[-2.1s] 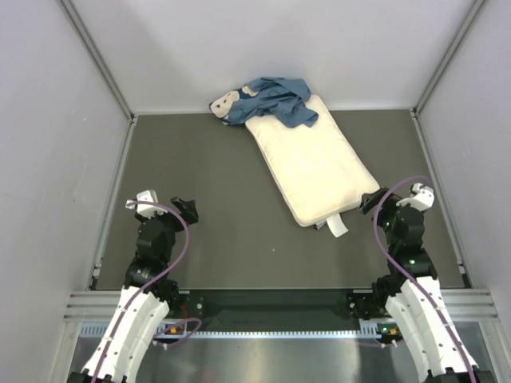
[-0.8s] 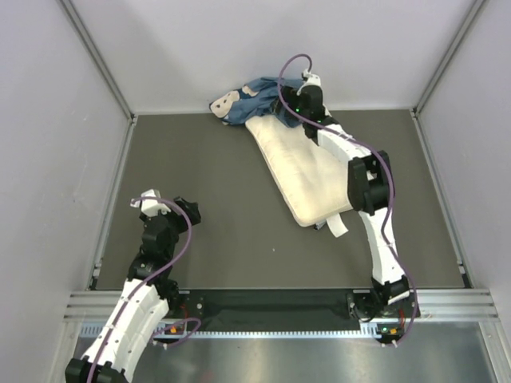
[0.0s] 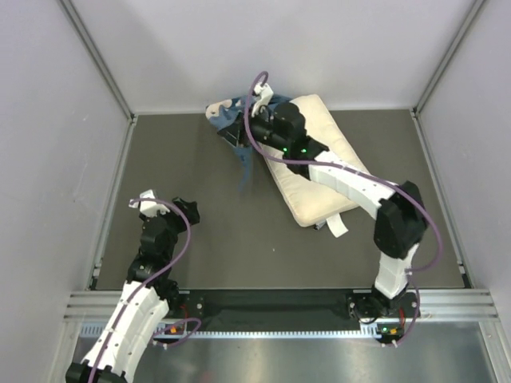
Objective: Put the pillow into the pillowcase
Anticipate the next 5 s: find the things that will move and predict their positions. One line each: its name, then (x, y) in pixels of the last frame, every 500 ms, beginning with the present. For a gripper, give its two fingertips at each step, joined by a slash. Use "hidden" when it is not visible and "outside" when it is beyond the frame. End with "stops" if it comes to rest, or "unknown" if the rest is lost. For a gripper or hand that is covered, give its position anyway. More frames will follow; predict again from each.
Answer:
cream pillow: (312, 161) (312, 161) (312, 161) (312, 161) (337, 163) (372, 176) (364, 181) (354, 163) (337, 161) (337, 161) (348, 159)
blue patterned pillowcase: (246, 124) (250, 142) (250, 142) (250, 142) (254, 143) (239, 152) (224, 165) (222, 172) stops
robot's left gripper: (173, 212)/(195, 203) (183, 210)/(206, 204) (221, 210)/(244, 211) (241, 182)/(265, 184) (260, 194)/(260, 194) (201, 194)/(201, 194) (173, 199)/(173, 199) (165, 201)/(185, 191) (193, 197)/(216, 192) (212, 188)/(233, 184) (215, 194)/(215, 194)
robot's right gripper: (219, 131)/(225, 128) (278, 166)/(302, 161) (331, 183)/(355, 192) (332, 197)/(350, 213) (364, 194)/(364, 194) (418, 208)/(418, 208) (402, 200)/(409, 225) (373, 174)/(397, 188) (359, 176)/(388, 187) (303, 170)/(331, 165) (311, 166)/(326, 164)

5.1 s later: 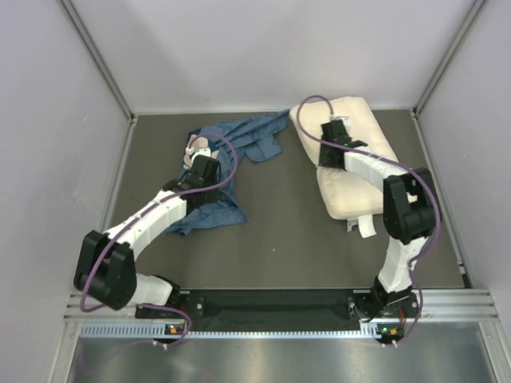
cream pillow: (351, 158) (393, 164) stops
blue patterned pillowcase: (221, 172) (222, 174) (226, 189) (236, 209) (238, 217) (241, 214) (266, 196) (293, 173) (274, 185) (266, 200) (259, 209)
robot's left gripper: (213, 196)/(213, 196) (205, 204)/(205, 204) (231, 225)/(231, 225) (250, 266)/(250, 266) (256, 275)/(256, 275) (248, 266)/(248, 266) (244, 243)/(244, 243) (195, 144)/(195, 144) (149, 147)/(149, 147) (142, 154)/(142, 154) (108, 148)/(108, 148)
robot's right gripper: (328, 163)/(339, 163) (333, 156)/(360, 161) (281, 157)/(303, 160) (266, 155)/(285, 163) (253, 147)/(267, 158) (253, 151)/(253, 151) (323, 102)/(323, 102) (384, 106)/(384, 106) (378, 159)/(378, 159) (367, 172)/(367, 172) (386, 180)/(386, 180)

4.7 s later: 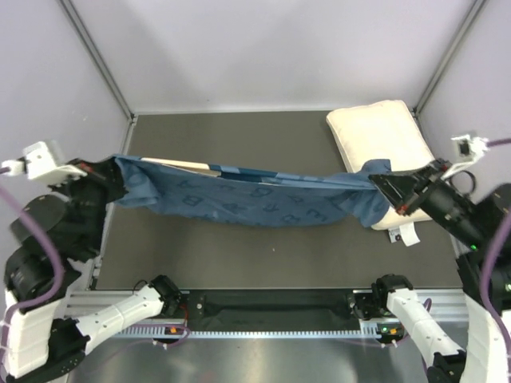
blue patterned pillowcase: (257, 193) (261, 224) (248, 231) (245, 198) (244, 192) stops
robot's left gripper: (116, 154)/(116, 154) (110, 150)/(110, 150) (146, 158)/(146, 158) (144, 145)/(144, 145) (123, 132)/(148, 119) (171, 155)/(196, 145) (182, 185)/(205, 175) (179, 184)/(202, 174) (170, 182)/(194, 172) (168, 180)/(193, 170) (173, 180)/(196, 170)
robot's right gripper: (372, 170)/(372, 170) (373, 172)/(373, 172) (323, 167)/(323, 167) (303, 131)/(303, 131) (292, 96)/(311, 100) (302, 134)/(322, 136) (293, 148)/(312, 153) (292, 109)/(300, 117) (318, 98)/(329, 113) (315, 138)/(333, 145) (329, 195)/(351, 200)

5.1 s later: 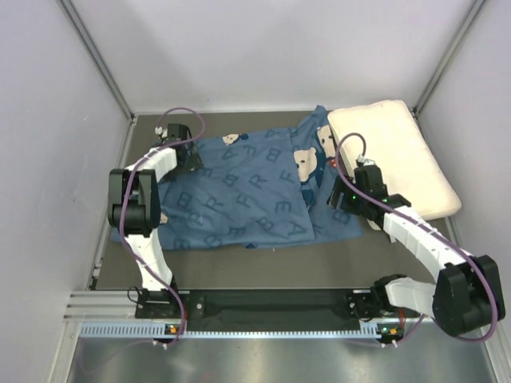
blue patterned pillowcase: (243, 188) (240, 186) (235, 185) (237, 195) (236, 195) (235, 195) (233, 194) (228, 193) stops
robot's left gripper: (173, 179)/(195, 169) (164, 171)/(185, 160) (154, 165)/(174, 153) (156, 163)/(178, 153) (219, 142)/(242, 142) (252, 137)/(271, 149) (256, 149)/(256, 149) (236, 142)/(237, 143) (231, 128)/(254, 136) (255, 152)/(277, 156) (246, 185)/(269, 189)
robot's right gripper: (329, 202)/(350, 207) (321, 227)/(340, 230) (325, 239)/(328, 239) (333, 256)/(333, 256) (333, 257)/(333, 257) (329, 256)/(329, 256) (328, 255)/(328, 255) (322, 249)/(322, 249) (323, 256)/(337, 256) (335, 187)/(362, 193) (349, 165)/(371, 168)

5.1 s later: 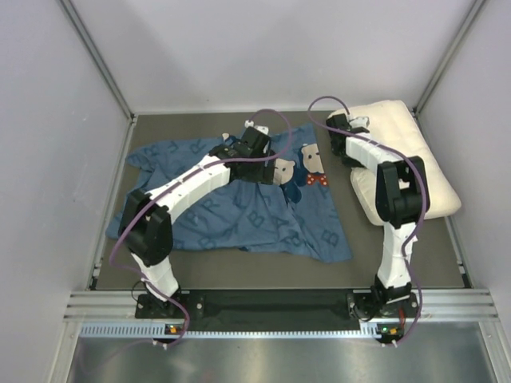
cream pillow: (394, 163) (387, 187) (379, 197) (378, 197) (380, 199) (385, 202) (390, 204) (391, 204) (389, 205) (382, 206) (369, 206)
robot's left gripper: (246, 177)/(269, 181) (248, 177)/(271, 180) (254, 177)/(278, 181) (252, 179)/(276, 183) (245, 180)/(269, 185) (255, 175)/(274, 179) (272, 184)/(289, 188) (271, 189)/(273, 190) (266, 182)/(278, 184) (269, 185)/(277, 187) (266, 189)/(274, 191)
robot's right gripper: (361, 166)/(366, 166) (375, 189)/(376, 190) (358, 193)/(386, 201) (324, 150)/(350, 157) (326, 161)/(326, 161) (343, 154)/(343, 154) (348, 159)/(348, 159) (347, 163)/(347, 163) (345, 163)/(345, 163) (323, 167)/(323, 167) (314, 180)/(314, 180)

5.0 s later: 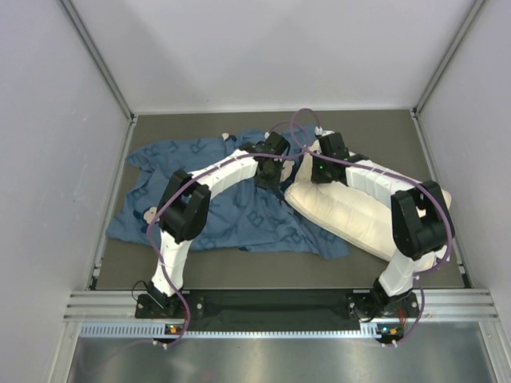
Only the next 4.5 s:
cream pillow: (368, 206) (379, 208) (391, 209) (389, 206) (371, 201) (363, 209) (360, 214) (354, 203) (352, 195) (359, 194)
blue patterned pillowcase: (228, 193) (232, 192) (234, 193) (235, 193) (235, 193) (235, 193) (234, 193) (230, 189) (228, 185) (234, 182)
robot's left gripper: (266, 189)/(274, 190) (269, 189)/(269, 189) (272, 174)/(272, 174) (283, 177)/(283, 177) (283, 177)/(283, 177) (281, 173)/(281, 173) (281, 174)/(281, 174) (283, 178)/(283, 178) (280, 179)/(280, 179) (287, 173)/(288, 173)
robot's right gripper: (314, 179)/(314, 179) (329, 176)/(329, 176) (345, 177)/(345, 177) (353, 162)/(353, 162) (327, 148)/(327, 148) (303, 185)/(303, 185) (299, 192)/(299, 192) (291, 172)/(291, 172) (298, 157)/(298, 157) (307, 150)/(307, 150)

